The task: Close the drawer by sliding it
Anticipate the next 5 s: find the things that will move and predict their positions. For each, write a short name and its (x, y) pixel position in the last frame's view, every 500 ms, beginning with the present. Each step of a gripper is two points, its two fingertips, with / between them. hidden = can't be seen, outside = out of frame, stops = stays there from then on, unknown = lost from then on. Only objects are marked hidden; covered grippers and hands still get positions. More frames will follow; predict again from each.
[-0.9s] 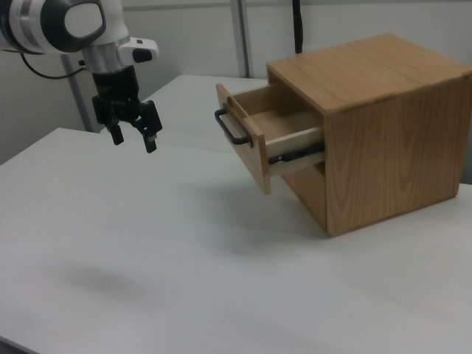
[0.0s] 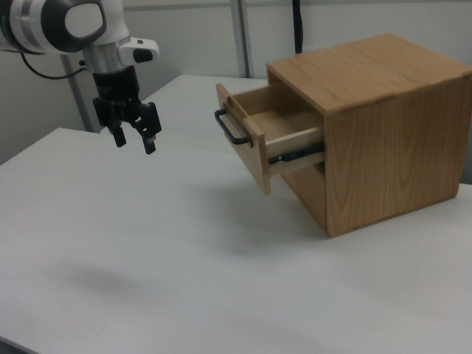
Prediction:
wooden drawer with black handle: (271, 134) (271, 134) (271, 134) (271, 134) (271, 134) (286, 130) (305, 124) (324, 119) (327, 118) stops
gripper: (152, 152)/(125, 146) (144, 154)/(142, 154) (154, 159)/(154, 159) (180, 148)/(180, 148) (198, 142)/(198, 142) (225, 140)/(225, 140) (257, 133)/(257, 133) (288, 129)/(288, 129) (291, 128)/(291, 128) (276, 128)/(276, 127) (205, 146)/(205, 146)

